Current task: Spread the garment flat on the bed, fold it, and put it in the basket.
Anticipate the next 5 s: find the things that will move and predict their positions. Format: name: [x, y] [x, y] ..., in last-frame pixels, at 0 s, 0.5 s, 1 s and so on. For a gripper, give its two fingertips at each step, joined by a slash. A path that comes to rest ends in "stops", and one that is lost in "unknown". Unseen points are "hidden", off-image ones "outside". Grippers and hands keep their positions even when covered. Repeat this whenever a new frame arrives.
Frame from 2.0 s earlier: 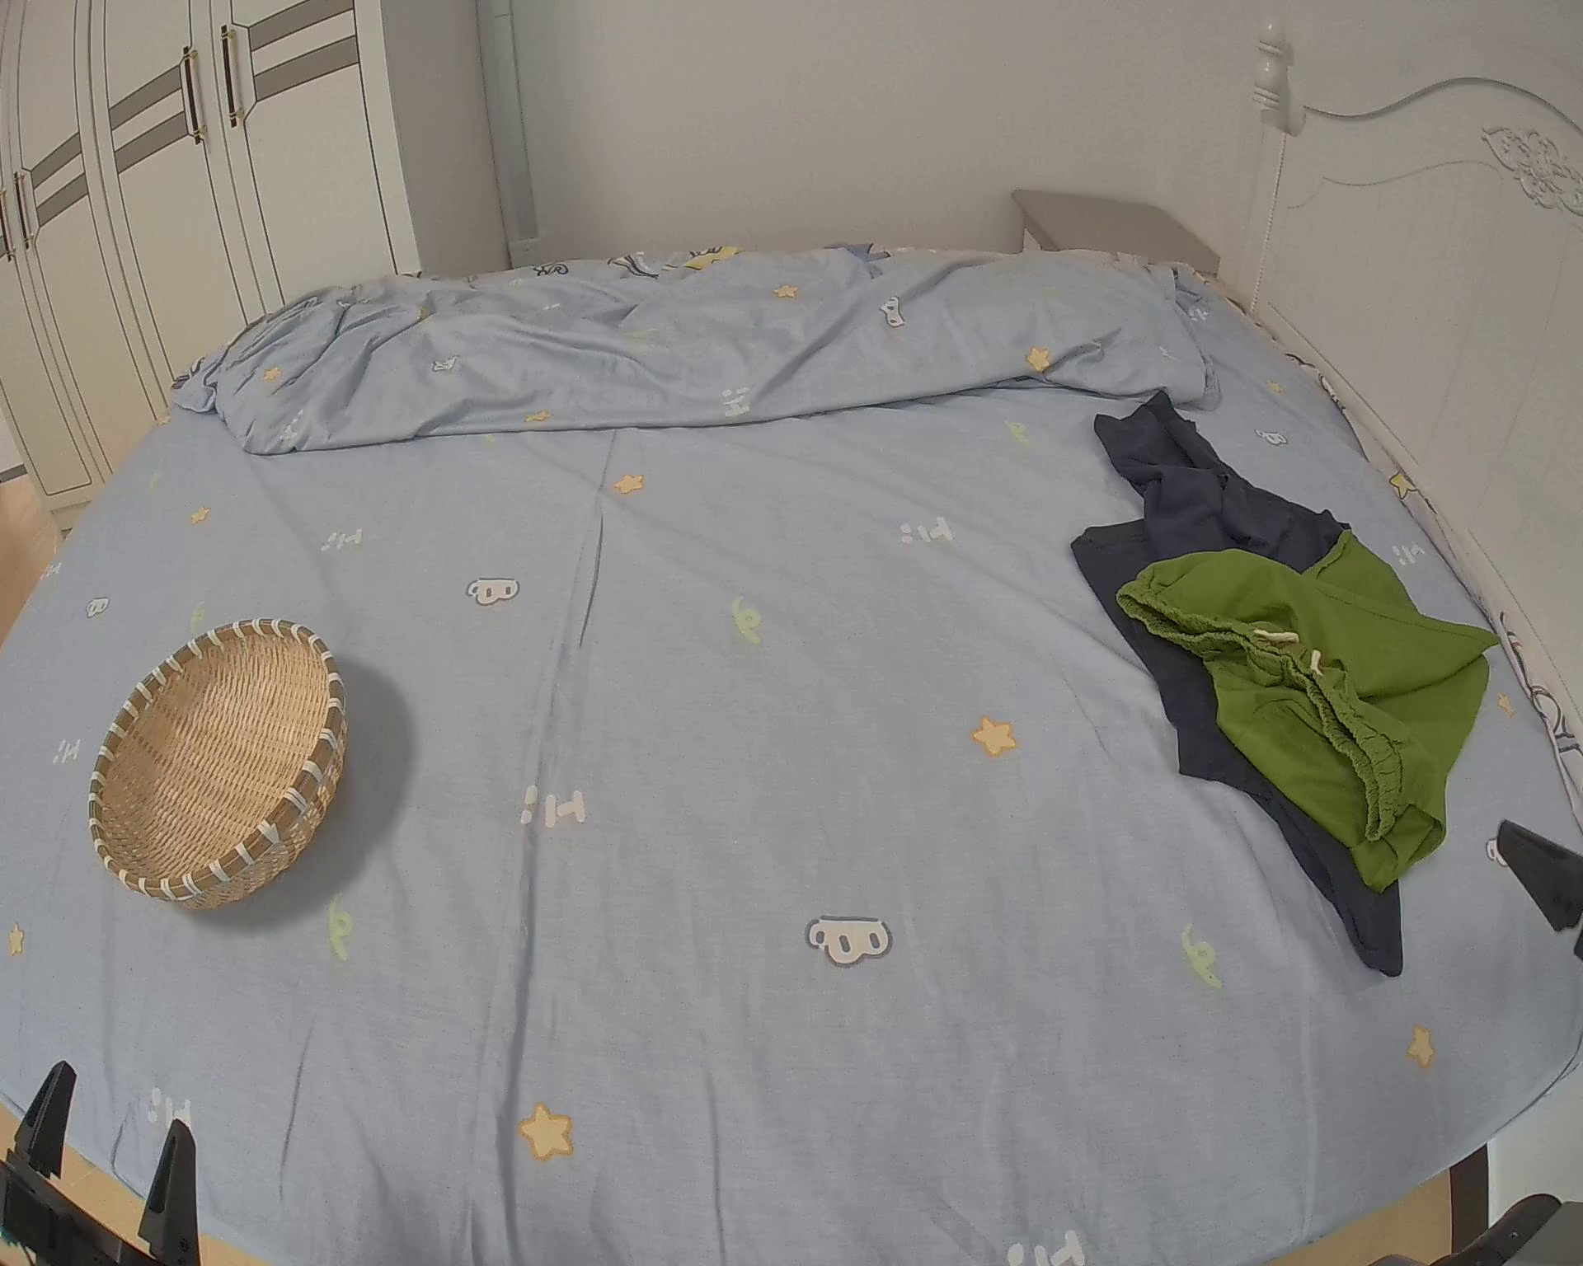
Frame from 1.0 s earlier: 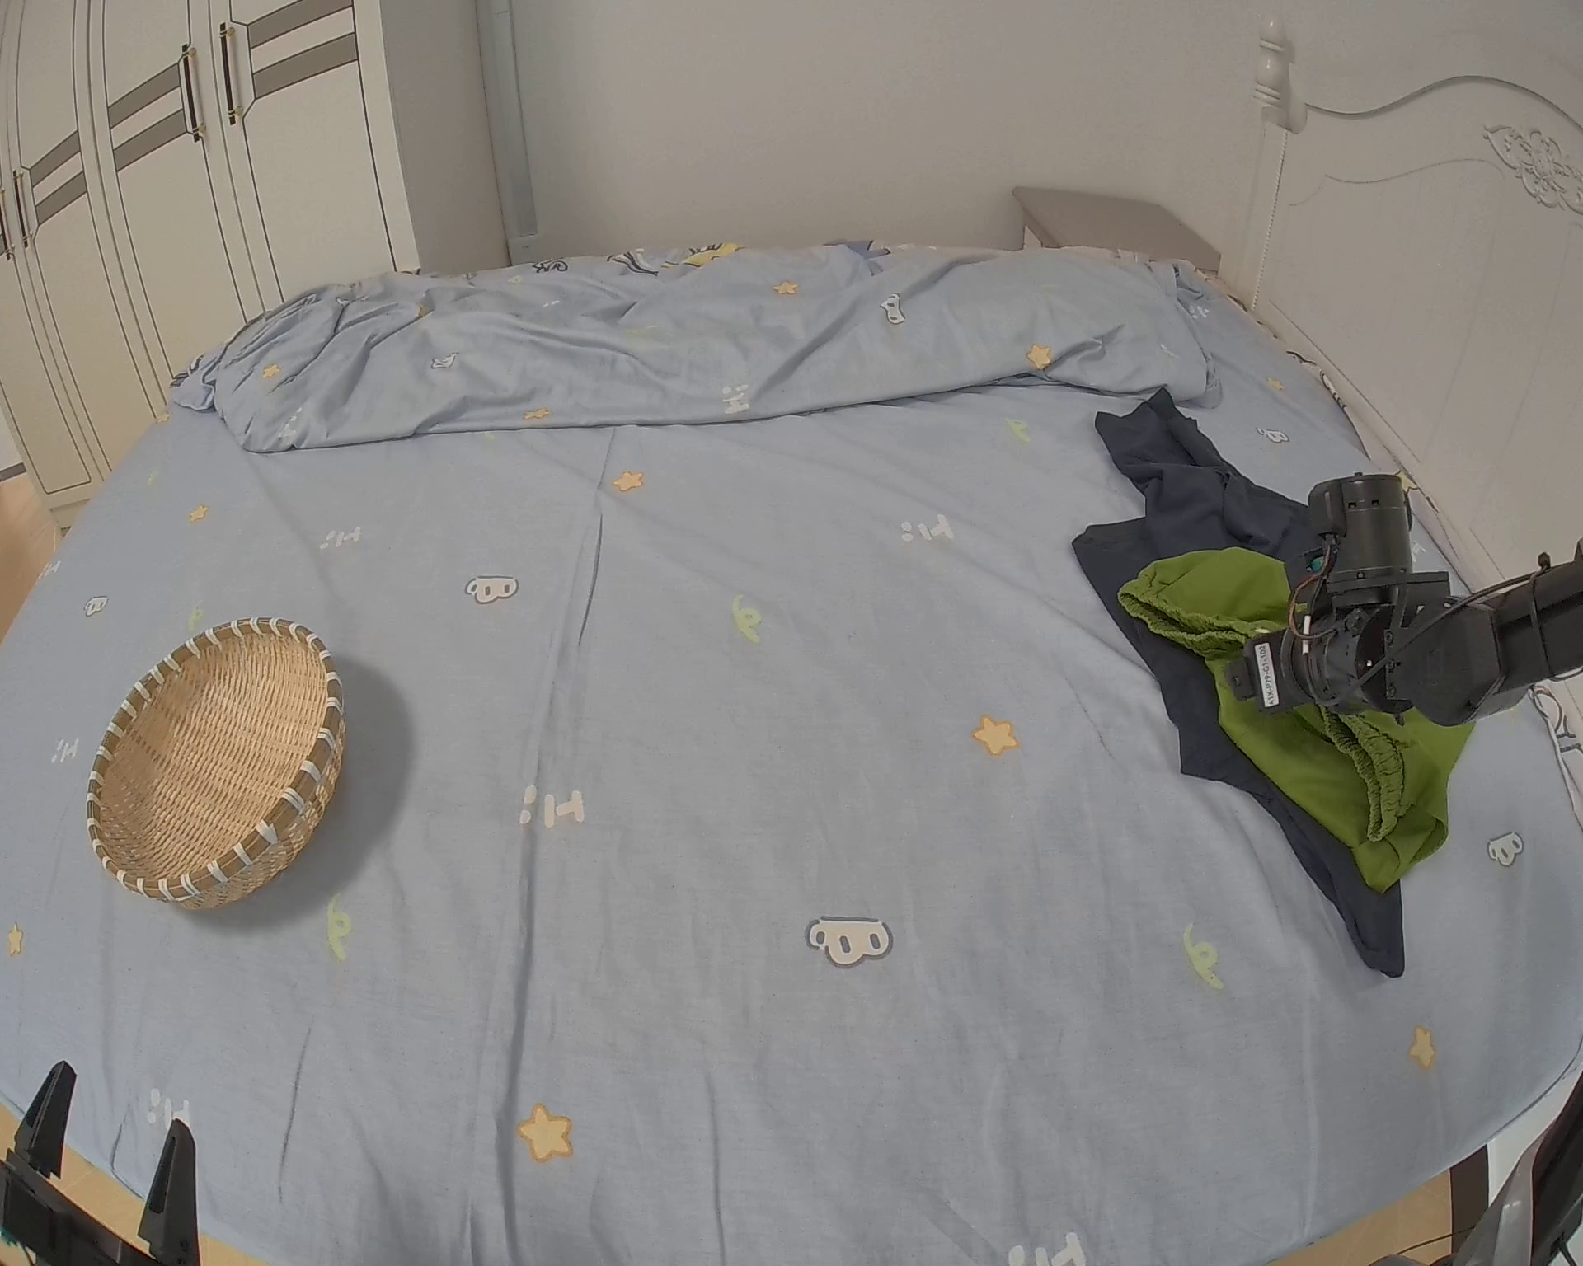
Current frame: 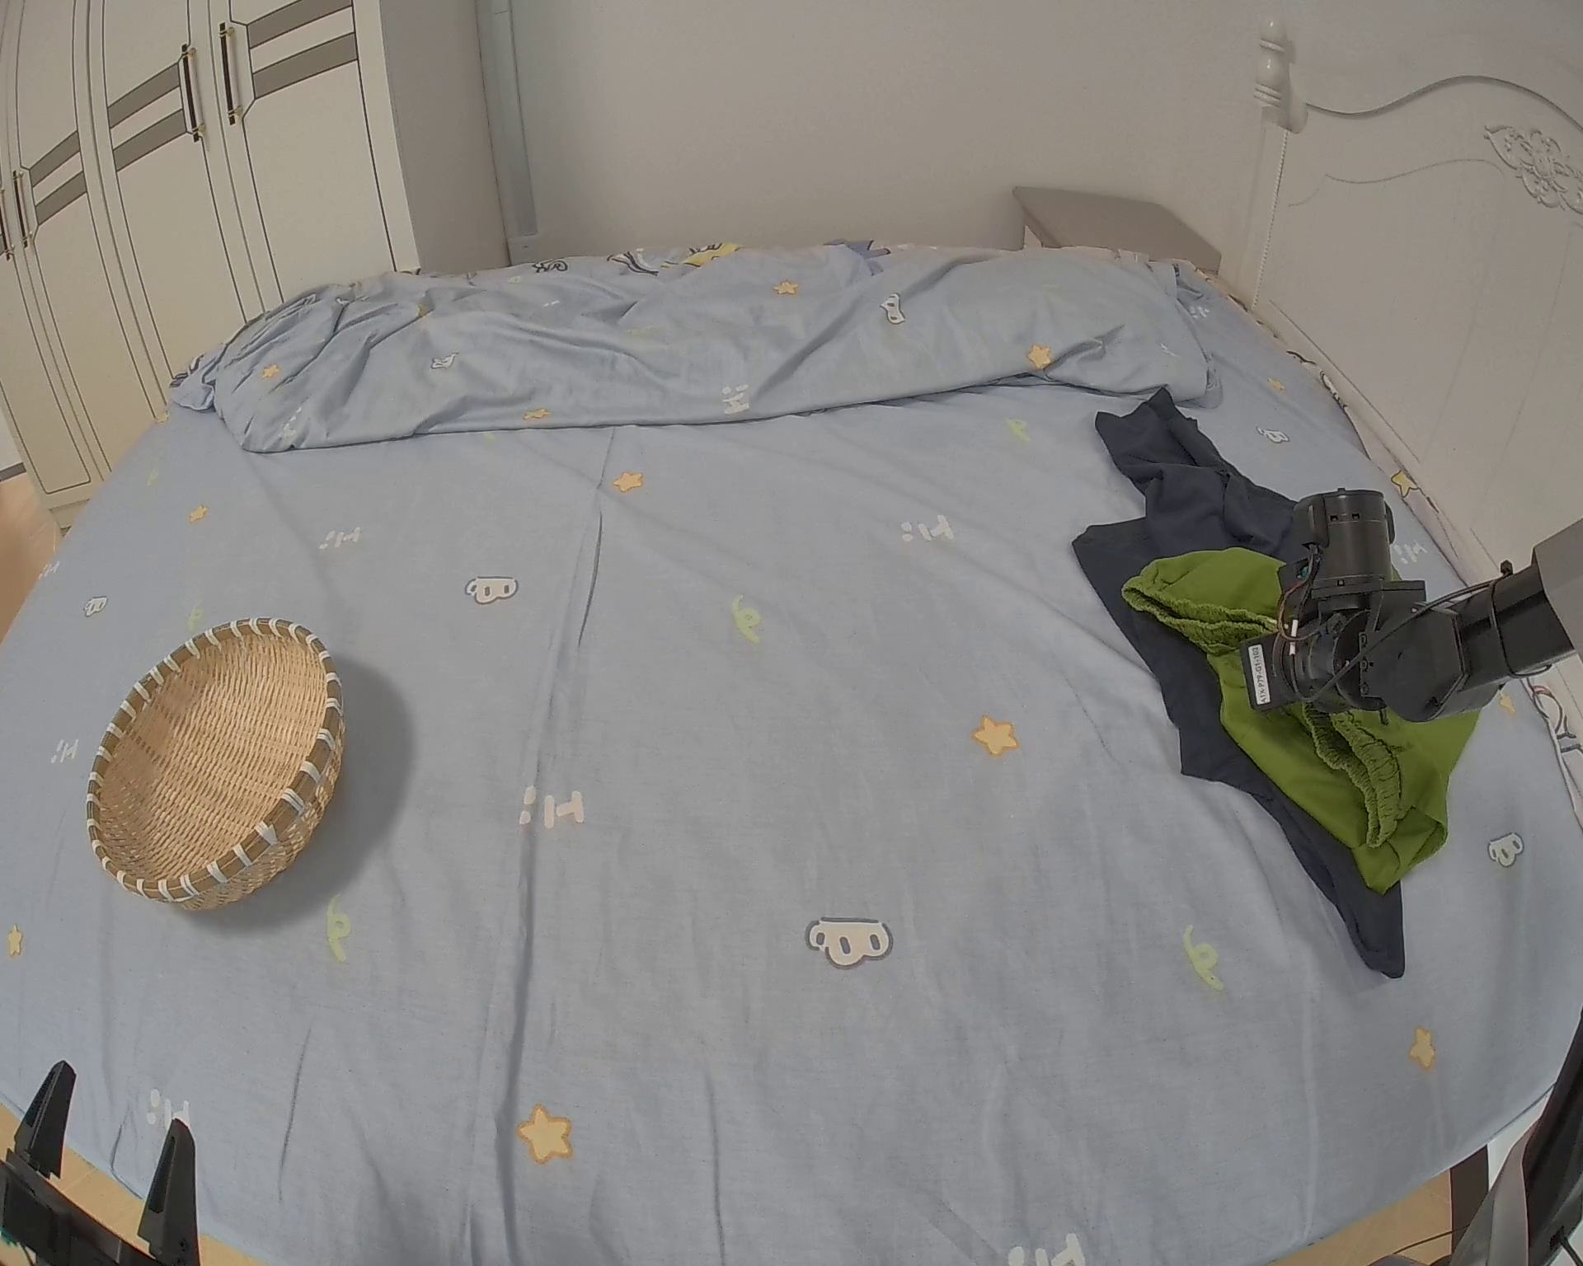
green drawstring shorts: [1326, 690] [1323, 690] [1215, 717] [1111, 753] [1027, 822] [955, 877] [935, 873] stops
robot's left gripper: [71, 1061]/[184, 1121] [71, 1061]/[184, 1121] [71, 1061]/[184, 1121] [71, 1061]/[184, 1122] [71, 1061]/[184, 1121] [71, 1061]/[184, 1122] [72, 1062]/[185, 1123] [66, 1055]/[181, 1119] outside/[50, 914] [395, 1005]/[458, 1084] [533, 1059]/[620, 1141]
robot's right gripper: [1278, 656]/[1287, 653] [1263, 657]/[1273, 655] [1098, 642]/[1111, 641] [835, 572]/[852, 571] [606, 763]/[624, 763] [580, 825]/[651, 815] [587, 806]/[751, 788] [956, 621]/[1097, 646] [1056, 630]/[1189, 659] [1188, 687]/[1305, 710] [1242, 698]/[1348, 724]

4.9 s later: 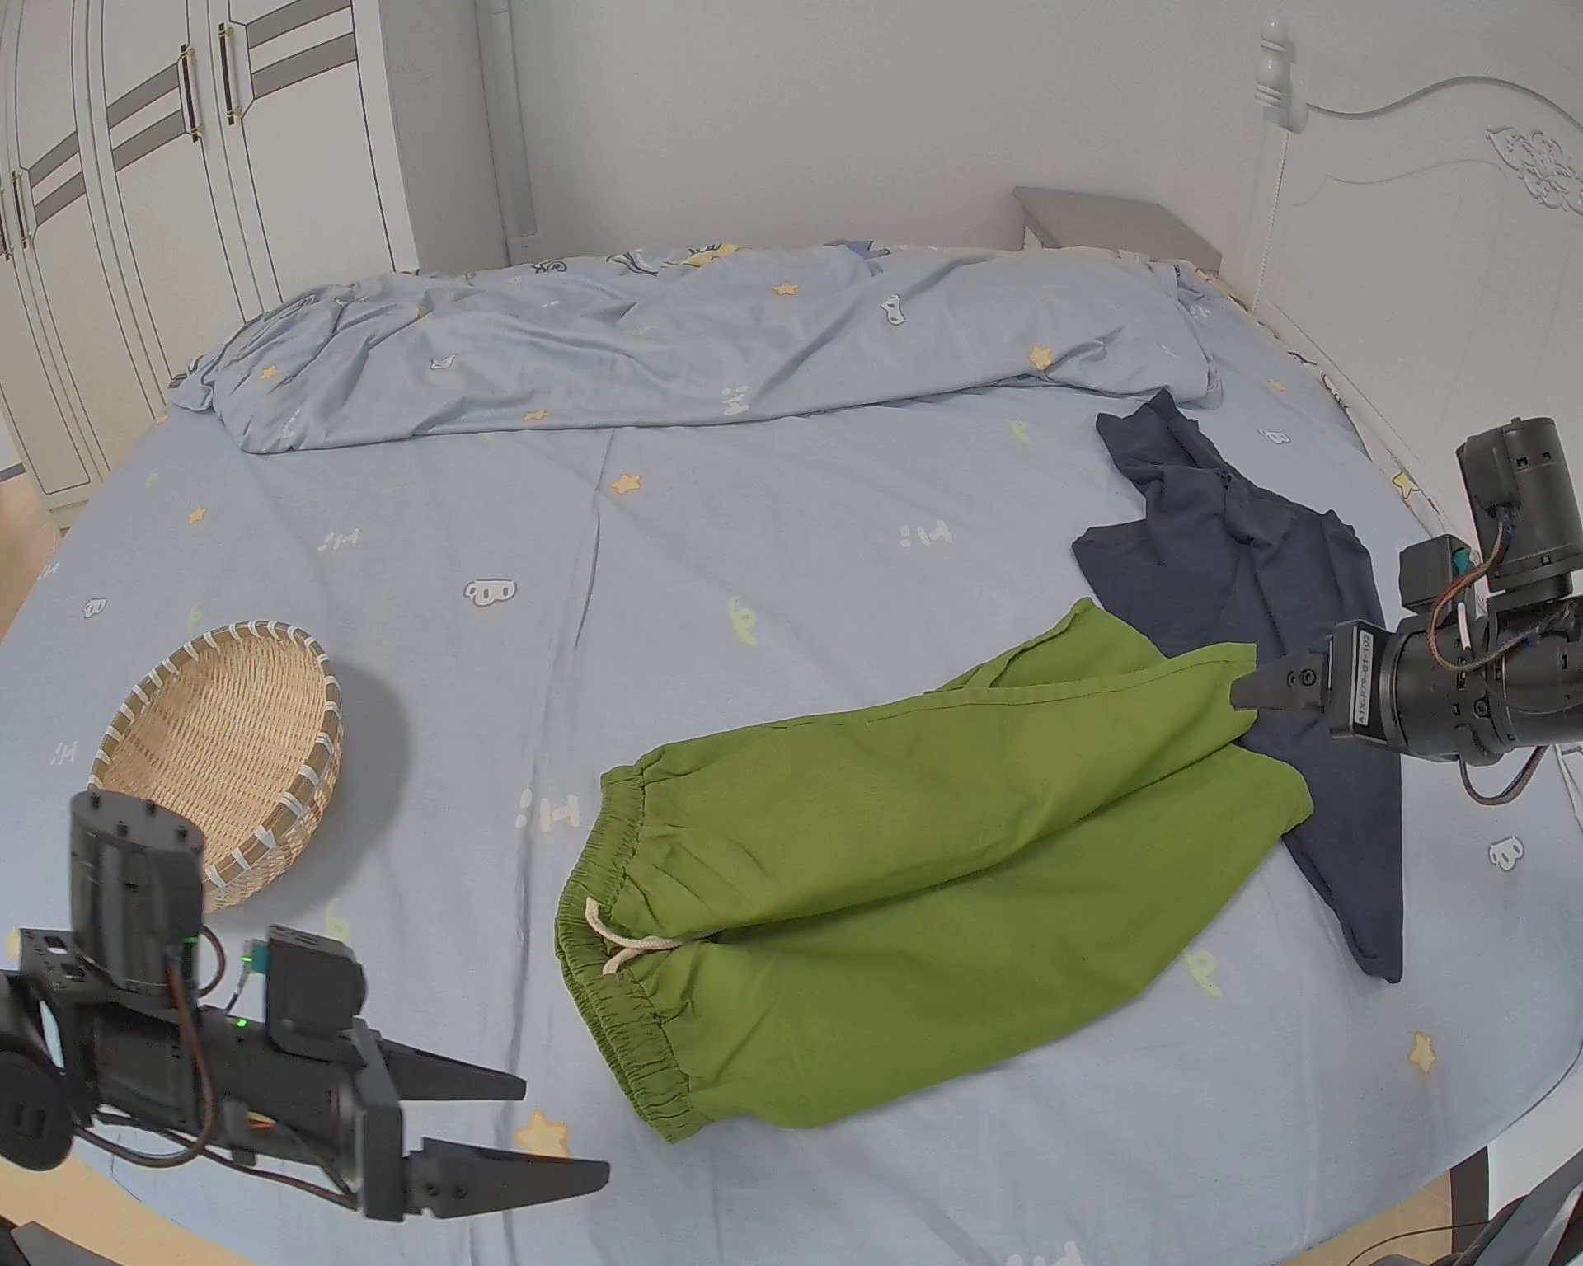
green drawstring shorts: [935, 873] [935, 873] [935, 873] [935, 874] [935, 873] [886, 868] [806, 925] [788, 928] stops
robot's left gripper: [522, 1081]/[598, 1171] [576, 1092]/[668, 1178] [626, 1076]/[720, 1168] [661, 1069]/[739, 1145] [687, 1108]/[699, 1117] [567, 1077]/[579, 1077] [442, 1115]/[452, 1116] [396, 1101]/[405, 1101] [396, 1101]/[405, 1101] [397, 1098]/[406, 1098] [385, 1081]/[394, 1080]
robot's right gripper: [1238, 695]/[1344, 721] [1247, 699]/[1350, 726] [1247, 703]/[1350, 730] [1246, 703]/[1349, 731] [1246, 704]/[1349, 731] [1237, 712]/[1340, 738] [1230, 786]/[1324, 812] [1166, 925]/[1239, 936] [1138, 969]/[1202, 978] [1139, 985]/[1155, 986] [1162, 966]/[1167, 968]

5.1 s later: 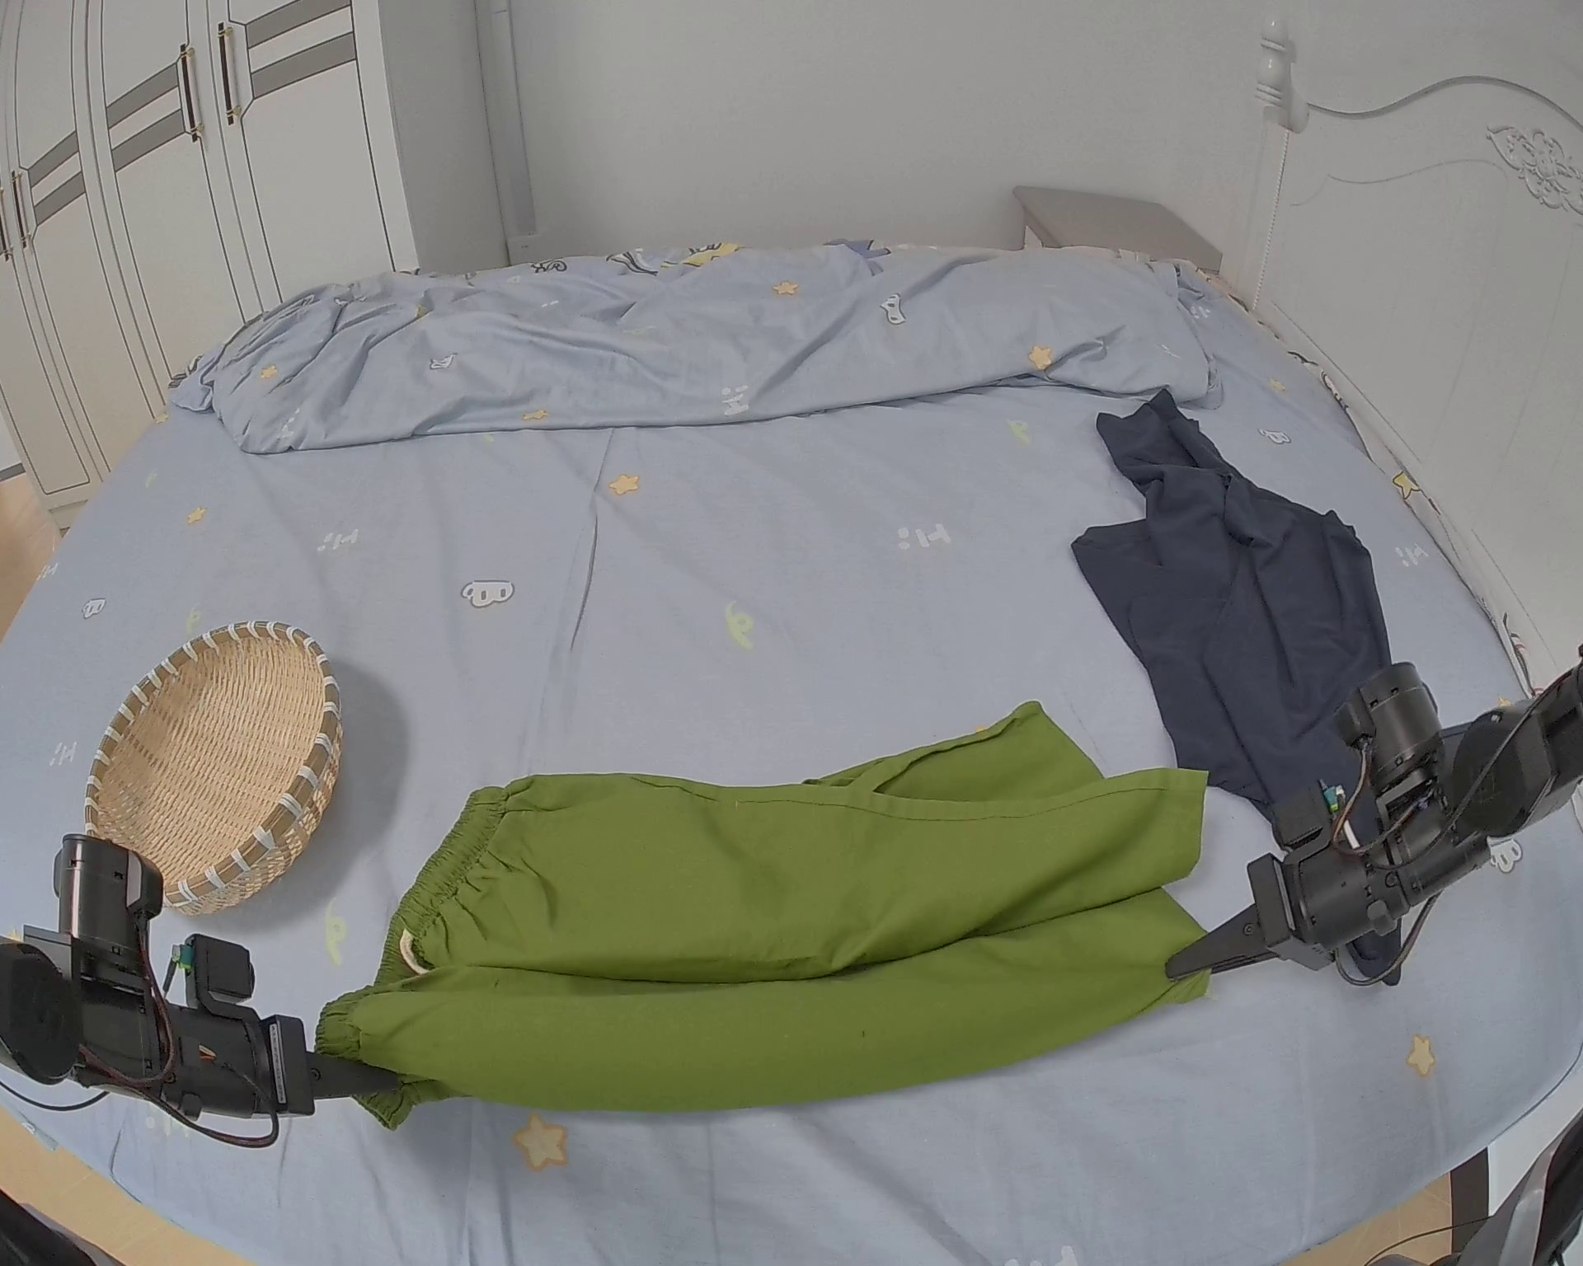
green drawstring shorts: [782, 920] [805, 965] [797, 1005] [789, 1046] [782, 1081] stops
robot's left gripper: [383, 1079]/[392, 1078] [376, 1136]/[385, 1137] [371, 1209]/[379, 1212] [366, 1228]/[376, 1231] [372, 1232]/[381, 1235] [344, 1219]/[421, 1243] [302, 1120]/[377, 1132] [288, 815]/[369, 763] [421, 826]/[512, 794] [475, 875]/[565, 849] [511, 877]/[535, 871]
robot's right gripper: [1174, 969]/[1179, 970] [1274, 977]/[1281, 978] [1244, 1111]/[1250, 1109] [1222, 1166]/[1229, 1163] [1209, 1191]/[1216, 1189] [1169, 1212]/[1249, 1180] [1204, 1121]/[1297, 1078] [1243, 856]/[1334, 840] [1226, 849]/[1318, 838] [1217, 870]/[1310, 857] [1217, 872]/[1310, 859]

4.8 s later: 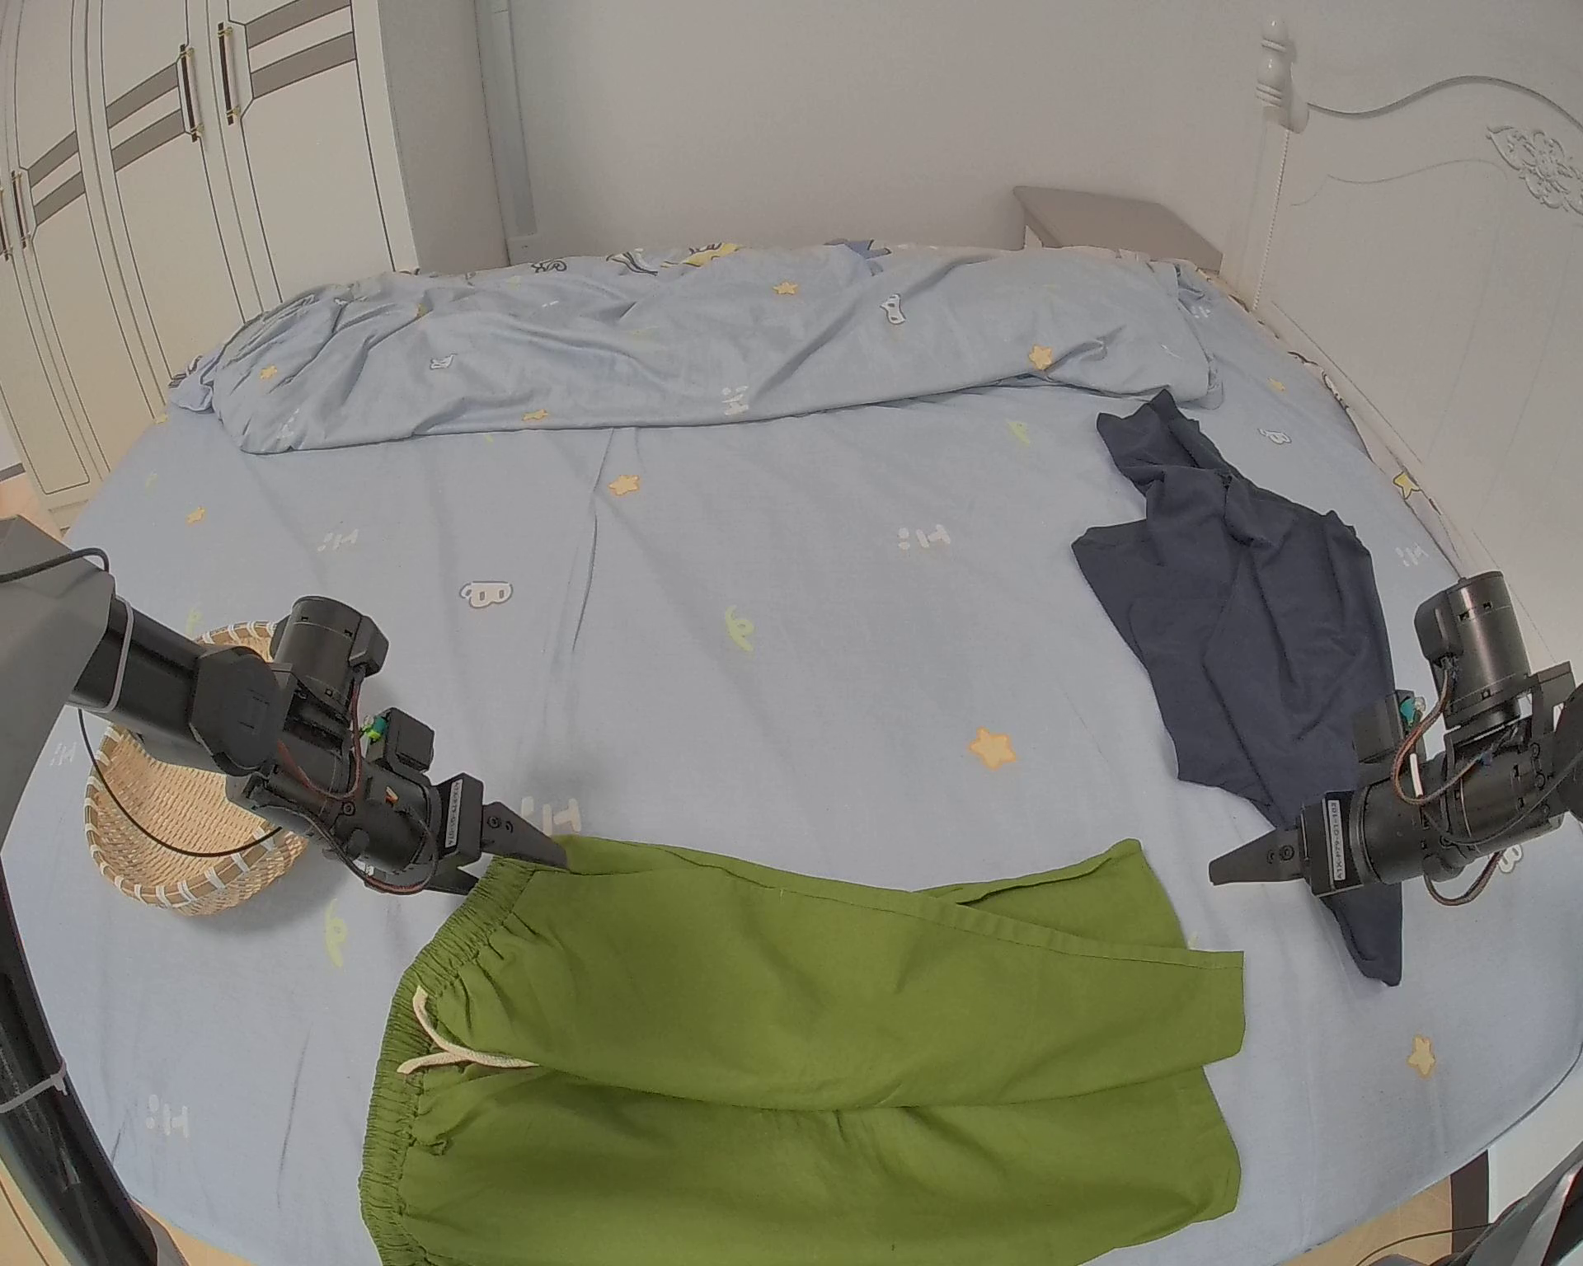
green drawstring shorts: [789, 1083] [789, 1081] [779, 1061] [779, 1061] [779, 1061] [779, 1061] [776, 1043] [784, 1016] [787, 957] [777, 911] [772, 899]
robot's left gripper: [486, 881]/[563, 859] [508, 867]/[515, 866] [460, 832]/[466, 830] [462, 833]/[469, 830] [462, 832]/[469, 830] [462, 832]/[468, 829] [448, 806]/[454, 804] [430, 763]/[436, 761] [399, 727]/[405, 724] [368, 703]/[374, 701] [375, 725]/[381, 723]
robot's right gripper: [1216, 871]/[1309, 858] [1218, 870]/[1311, 858] [1212, 906]/[1293, 915] [1176, 972]/[1249, 985] [1151, 975]/[1221, 989] [1192, 977]/[1196, 978] [1173, 904]/[1179, 903] [1128, 773]/[1134, 773] [1106, 617]/[1113, 617] [1063, 582]/[1069, 581] [1027, 550]/[1033, 549]

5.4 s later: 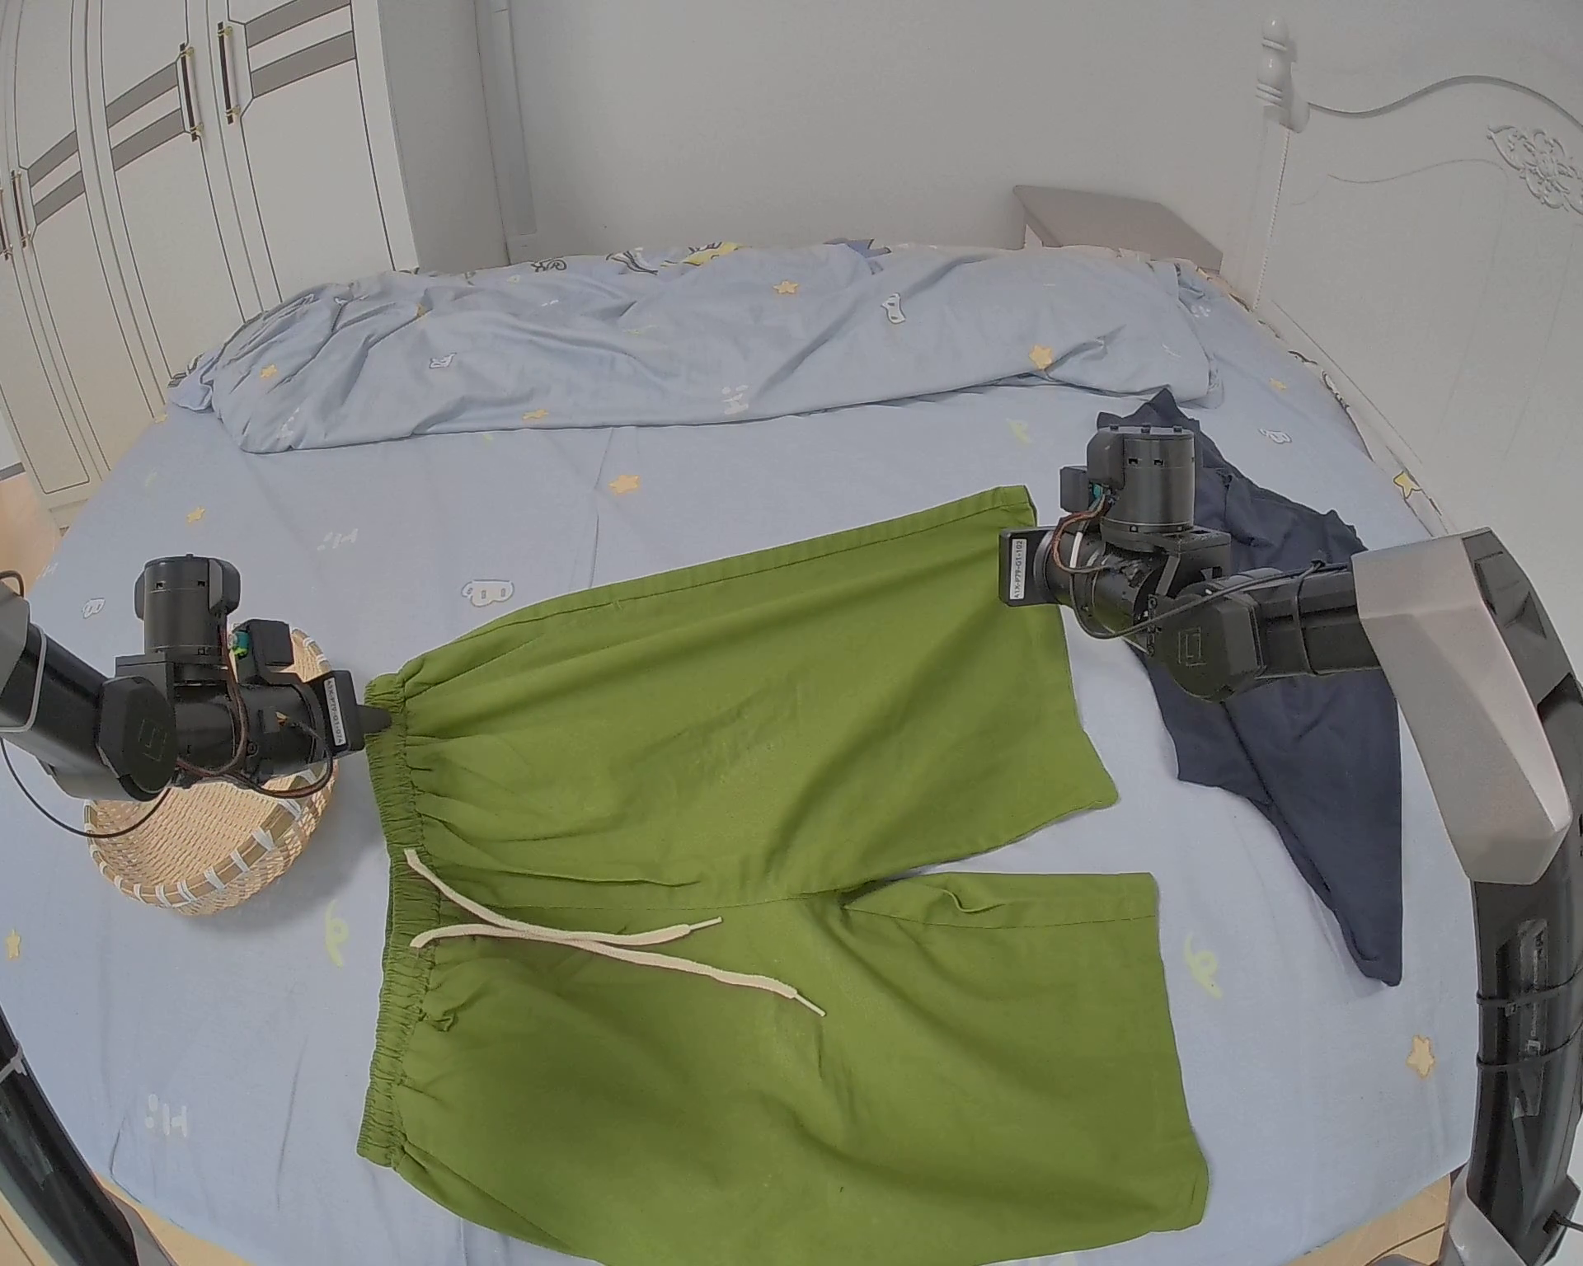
green drawstring shorts: [769, 895] [769, 900] [774, 922] stops
robot's left gripper: [375, 720]/[381, 718] [367, 717]/[381, 713] [346, 705]/[434, 680] [348, 762]/[434, 722] [369, 1069]/[421, 1041] [385, 1172]/[451, 1165] [387, 1172]/[454, 1161] [391, 1128]/[425, 1118] [375, 1136]/[380, 1134] [369, 1150]/[375, 1149] [371, 1151]/[376, 1150]
robot's right gripper: [1032, 537]/[1039, 537] [1023, 556]/[1038, 555] [981, 557]/[1086, 551] [1057, 638]/[1162, 648] [1169, 819]/[1268, 826] [1203, 820]/[1297, 828] [1201, 828]/[1295, 835] [1197, 840]/[1292, 846] [1194, 919]/[1288, 918] [1183, 1131]/[1255, 1113] [1169, 1205]/[1227, 1186]

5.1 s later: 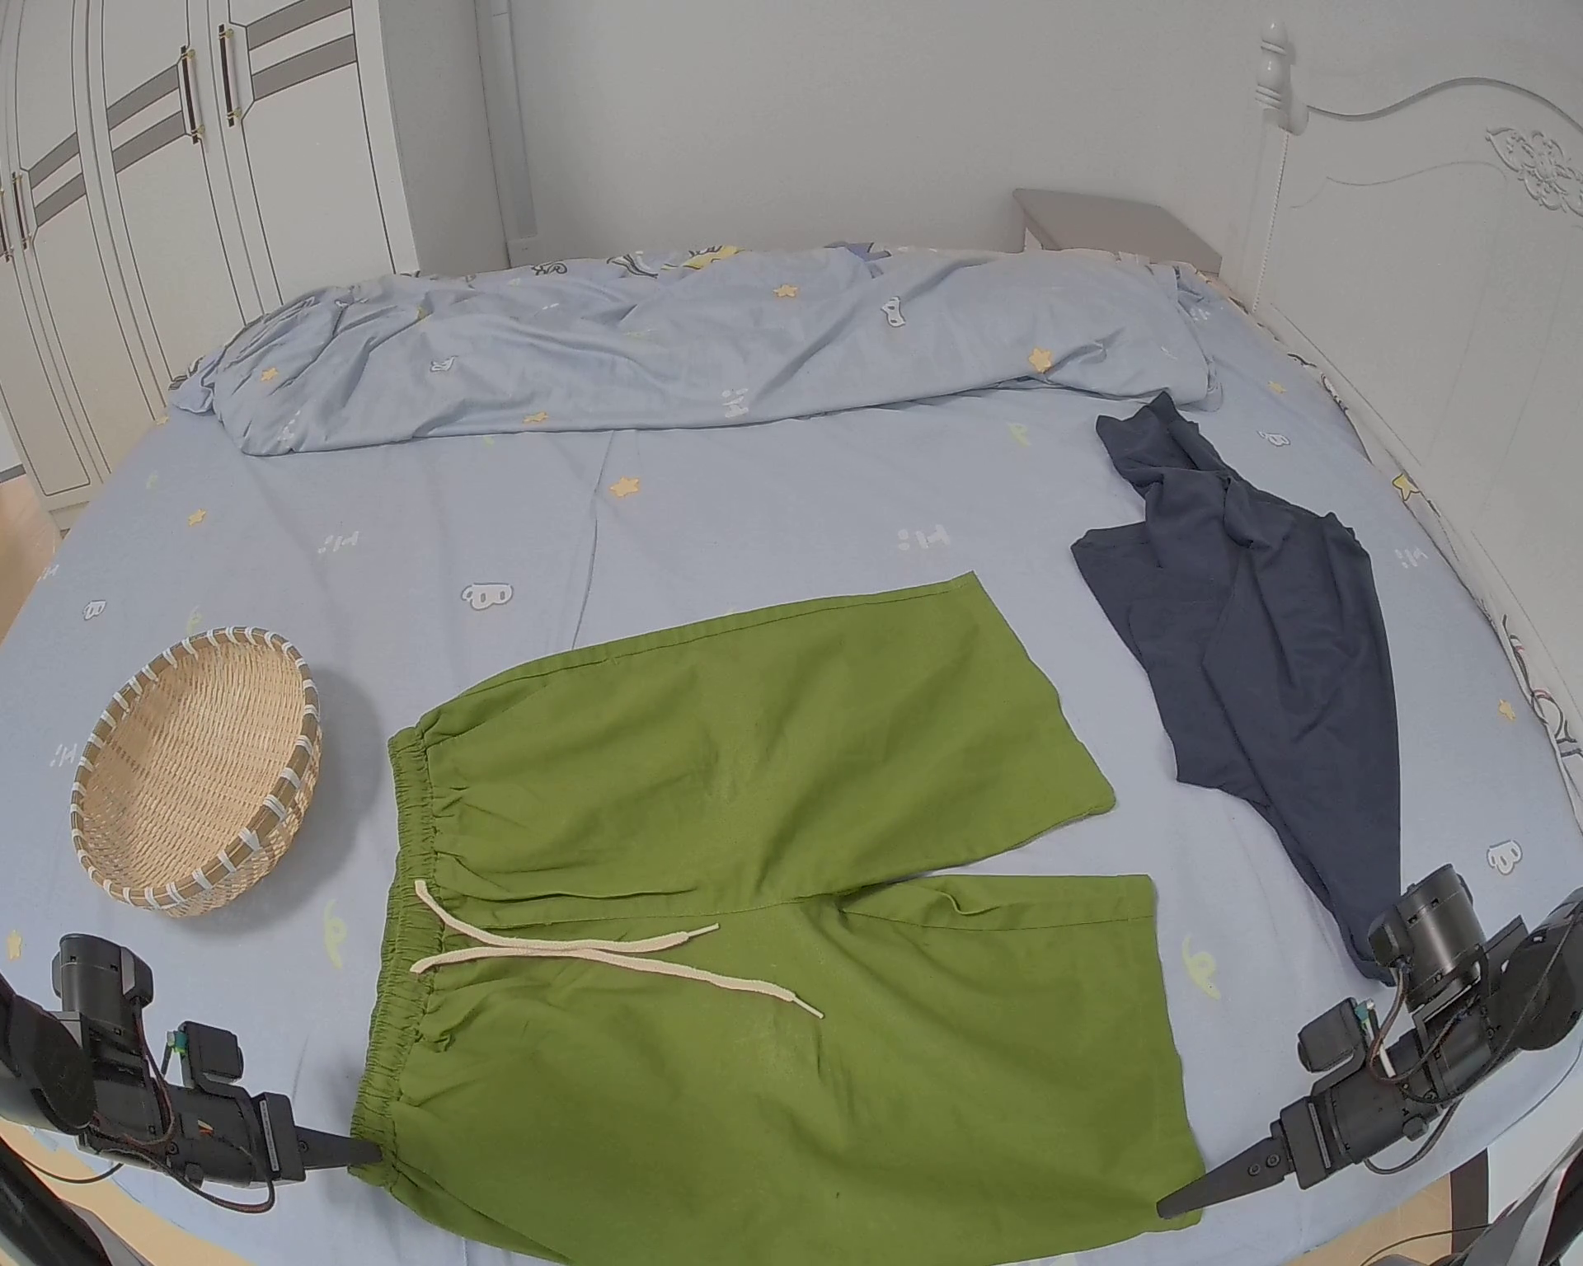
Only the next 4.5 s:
green drawstring shorts: [772, 927] [772, 927] [772, 927] [772, 927] [775, 931] [775, 926] [768, 854] [765, 802] [754, 773] [742, 747]
robot's left gripper: [371, 1152]/[377, 1151] [374, 1154]/[380, 1153] [376, 1155]/[382, 1154] [375, 1155]/[381, 1154] [372, 1152]/[378, 1151] [365, 1144]/[371, 1143] [318, 986]/[323, 980] [322, 886]/[327, 880] [307, 845]/[312, 840] [305, 785]/[310, 781]
robot's right gripper: [1163, 1208]/[1223, 1188] [1138, 1215]/[1197, 1188] [1121, 1234]/[1173, 1205] [1135, 1225]/[1169, 1209] [1178, 1226]/[1183, 1224] [1181, 1181]/[1186, 1179] [1211, 929]/[1219, 927] [1143, 686]/[1153, 686] [1060, 574]/[1069, 574] [1062, 535]/[1071, 536]

